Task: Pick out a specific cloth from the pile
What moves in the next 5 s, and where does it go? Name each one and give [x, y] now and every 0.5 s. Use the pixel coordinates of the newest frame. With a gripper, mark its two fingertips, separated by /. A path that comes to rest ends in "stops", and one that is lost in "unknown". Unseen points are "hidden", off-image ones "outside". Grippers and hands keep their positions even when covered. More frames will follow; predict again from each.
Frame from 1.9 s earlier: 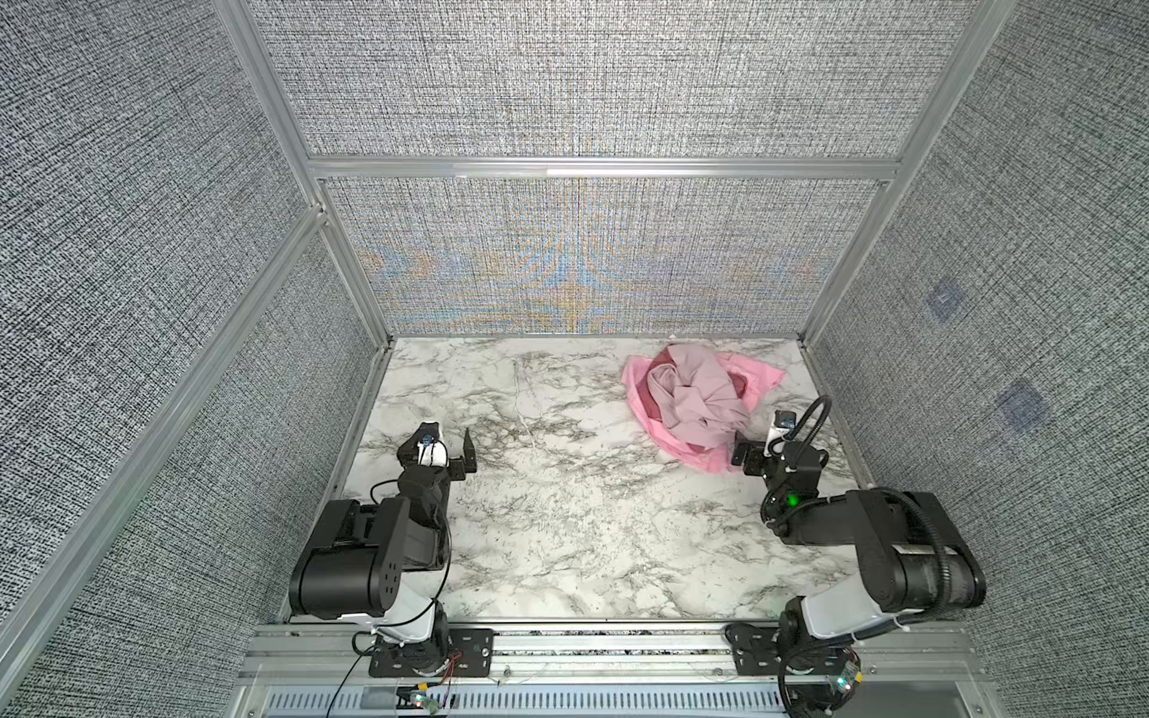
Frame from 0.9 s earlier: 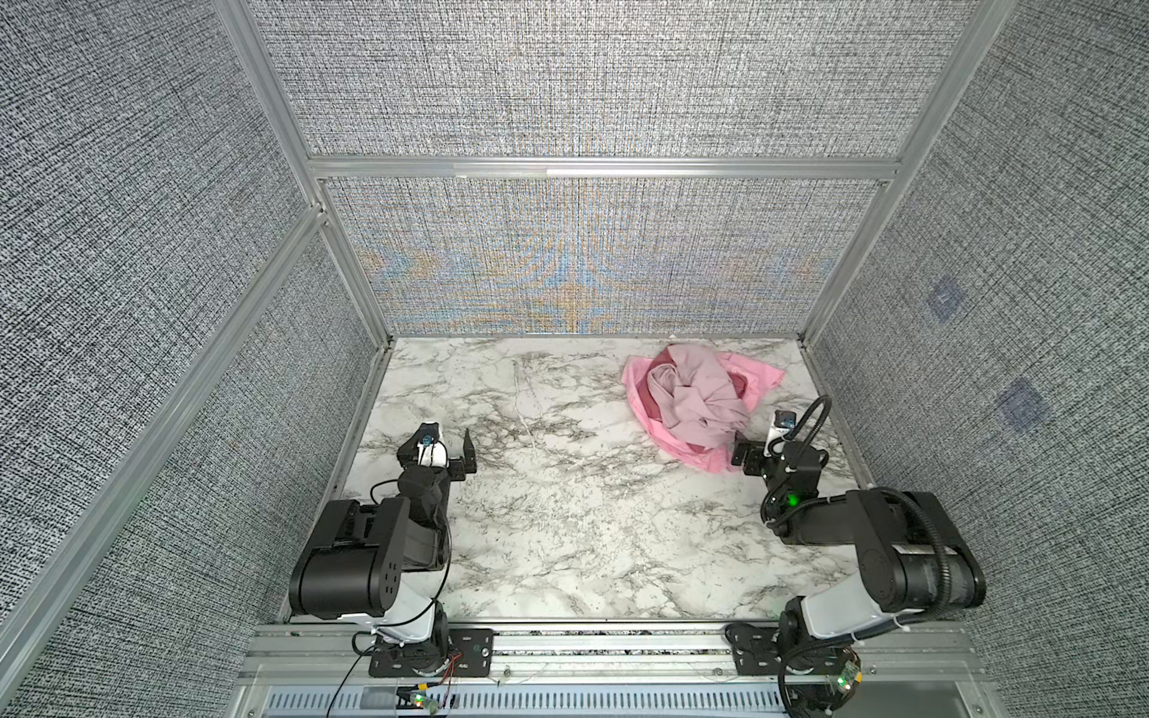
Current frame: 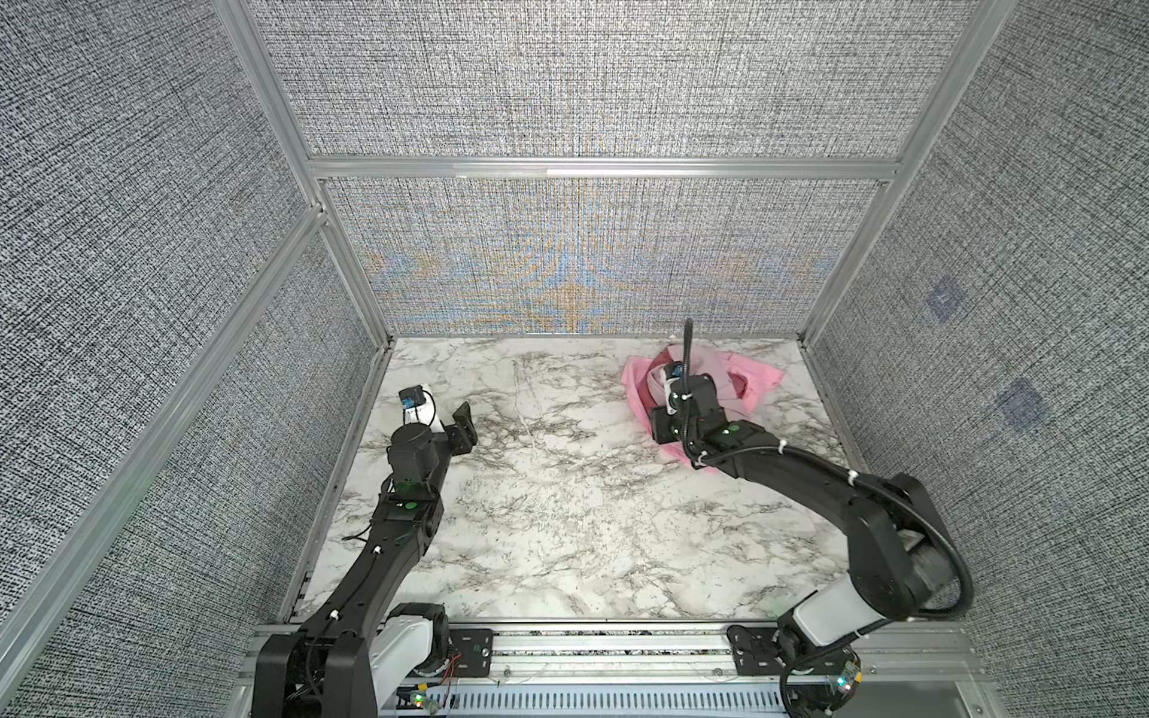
bright pink cloth: [700, 406] [700, 406] [700, 406] [707, 402] [689, 394] [681, 375] [685, 340] [652, 355] [616, 376] [565, 425] [523, 463]
dark red cloth: [693, 395] [693, 395] [693, 395] [698, 395] [712, 405] [714, 422] [726, 422] [718, 427] [711, 429] stops
pale mauve cloth: [697, 395] [697, 395] [697, 395] [701, 393] [729, 405] [746, 424] stops
left gripper: [427, 400]/[469, 402] [433, 404]/[474, 407] [433, 404]/[474, 407] [433, 404]/[474, 407] [429, 394]/[472, 396] [427, 390]/[471, 392] [419, 383]/[464, 385] [407, 376]/[454, 378] [382, 373]/[433, 373] [364, 385]/[418, 385] [353, 401]/[407, 401]
right gripper: [650, 409]/[684, 402] [636, 415]/[659, 407] [638, 416]/[649, 411] [647, 397]/[653, 393] [688, 348]/[692, 344] [701, 316]/[705, 311] [692, 262]/[696, 257] [661, 230]/[663, 224] [623, 215]/[625, 208] [543, 250]/[545, 245] [464, 338]/[467, 332]

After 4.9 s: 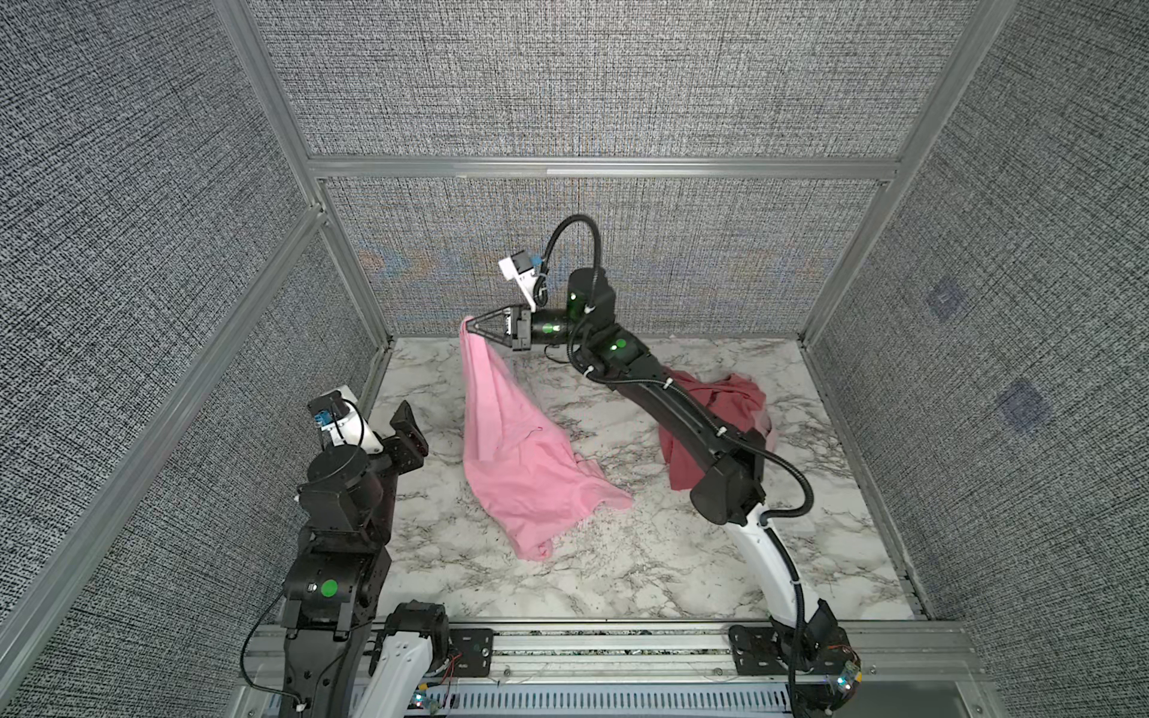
bright pink cloth: [524, 461] [517, 476] [517, 476] [517, 476] [517, 476] [517, 476] [517, 476] [517, 475] [513, 468] [506, 456] [499, 458]
left gripper: [350, 400]/[404, 400] [372, 409]/[424, 409] [422, 421]/[467, 423] [451, 437]/[491, 440] [541, 463]/[568, 469] [600, 483]/[622, 492] [611, 498]/[629, 506] [615, 492]/[621, 496] [599, 428]/[604, 431] [529, 373]/[534, 374] [441, 376]/[446, 376]
right gripper: [467, 327]/[469, 321] [449, 411]/[454, 402] [531, 399]/[547, 387] [587, 428]/[609, 417] [642, 444]/[671, 436] [681, 450]/[711, 444] [687, 452]/[718, 446] [686, 448]/[716, 442] [683, 441]/[714, 436] [679, 433]/[710, 428] [675, 428]/[705, 423]

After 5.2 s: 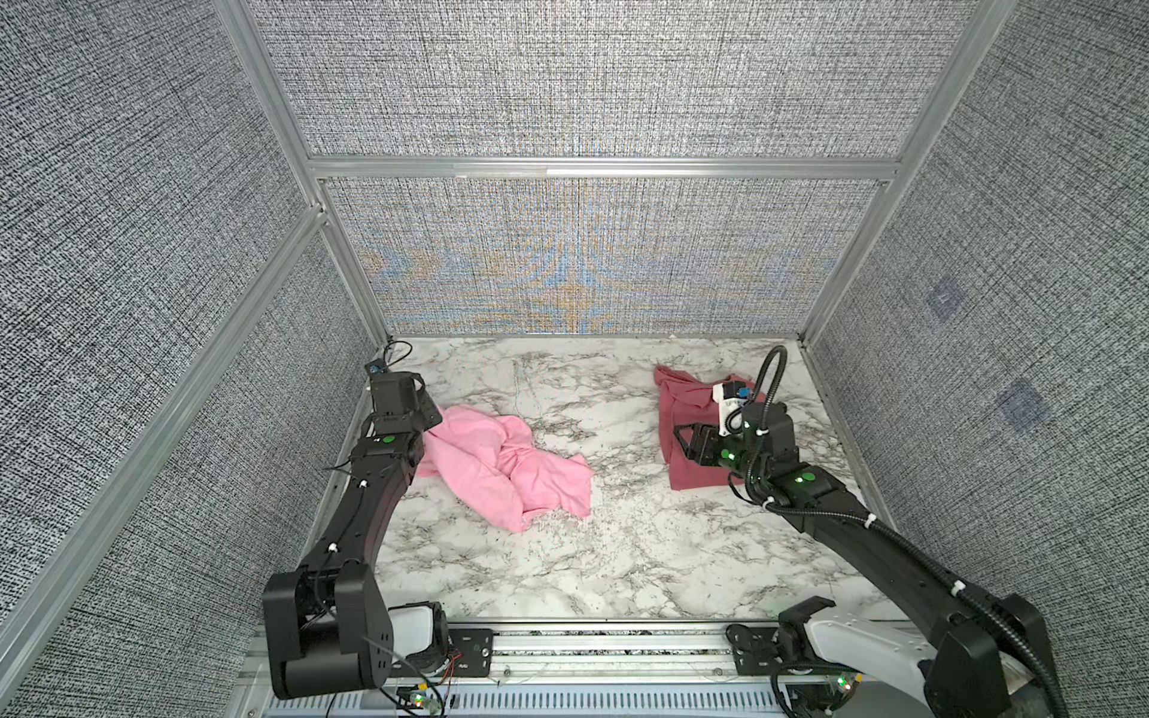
bright pink cloth: [497, 467] [494, 467] [490, 467] [490, 467] [489, 466] [488, 465] [504, 456] [535, 447] [511, 451] [490, 456] [490, 456]
left gripper: [411, 398]/[417, 398] [391, 418]/[431, 409] [481, 413]/[513, 415] [573, 463]/[596, 470] [578, 477]/[594, 482] [585, 483]/[591, 485] [594, 433]/[599, 435] [571, 377]/[576, 379] [477, 428]/[484, 428] [436, 458]/[451, 458] [440, 431]/[474, 429]
right gripper: [673, 427]/[704, 422] [673, 425]/[704, 420] [675, 424]/[706, 418] [688, 434]/[718, 429] [692, 438]/[722, 432] [695, 440]/[725, 434] [693, 436]/[724, 431] [689, 427]/[720, 422] [684, 423]/[714, 418] stops

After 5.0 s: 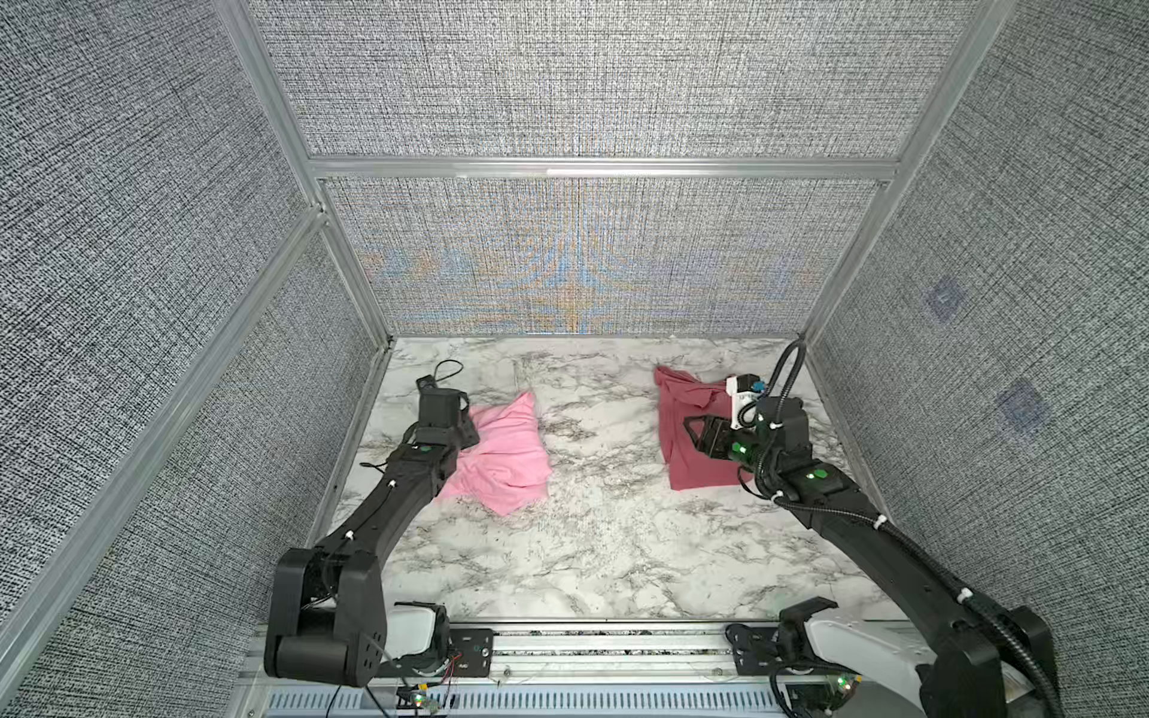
bright pink cloth: [490, 456] [490, 456] [489, 455] [483, 449] [470, 445] [469, 445] [469, 445] [467, 442] stops
left gripper: [440, 431]/[474, 429] [537, 465]/[560, 470] [541, 485]/[551, 489] [520, 454]/[526, 455] [451, 436]/[458, 435] [432, 449]/[454, 446] [443, 446]/[476, 445] [457, 454]/[486, 453] [436, 438]/[466, 433] [421, 414]/[461, 412] [416, 436]/[461, 436]
right gripper: [682, 420]/[713, 415] [680, 425]/[711, 420] [682, 431]/[713, 425] [682, 430]/[712, 425] [679, 428]/[709, 422] [679, 421]/[709, 415] [679, 423]/[709, 417] [679, 425]/[709, 419] [686, 418]/[717, 412] [724, 412]/[759, 410] [752, 436]/[793, 436]

